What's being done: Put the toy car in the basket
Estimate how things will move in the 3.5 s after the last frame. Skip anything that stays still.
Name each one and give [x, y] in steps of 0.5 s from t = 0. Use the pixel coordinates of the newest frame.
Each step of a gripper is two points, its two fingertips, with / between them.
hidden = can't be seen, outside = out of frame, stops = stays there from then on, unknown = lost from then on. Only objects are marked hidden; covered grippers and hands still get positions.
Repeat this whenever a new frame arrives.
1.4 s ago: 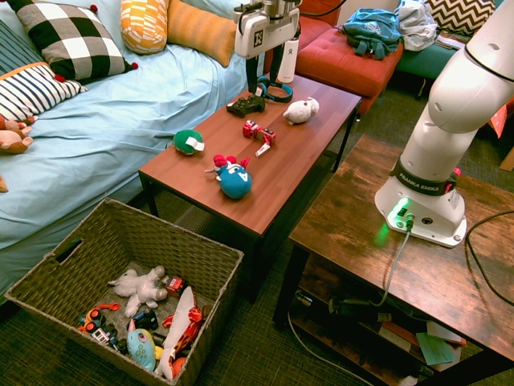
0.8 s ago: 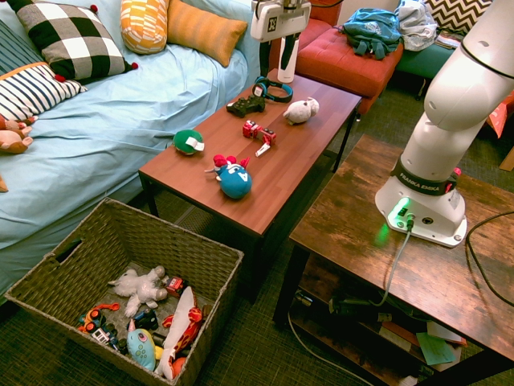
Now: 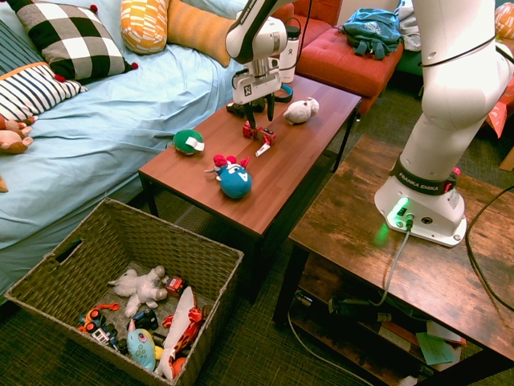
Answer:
red toy fire truck: [259, 135] [259, 135] [258, 136] [257, 133] [241, 128] [202, 174] [168, 259] [149, 330]
robot gripper: [254, 129]/[271, 121] [255, 132]/[268, 124] [256, 136]/[265, 128] [255, 136]/[262, 129] [241, 130]/[248, 123] [201, 176]/[209, 167] [162, 210]/[174, 196] [138, 207]/[157, 188]

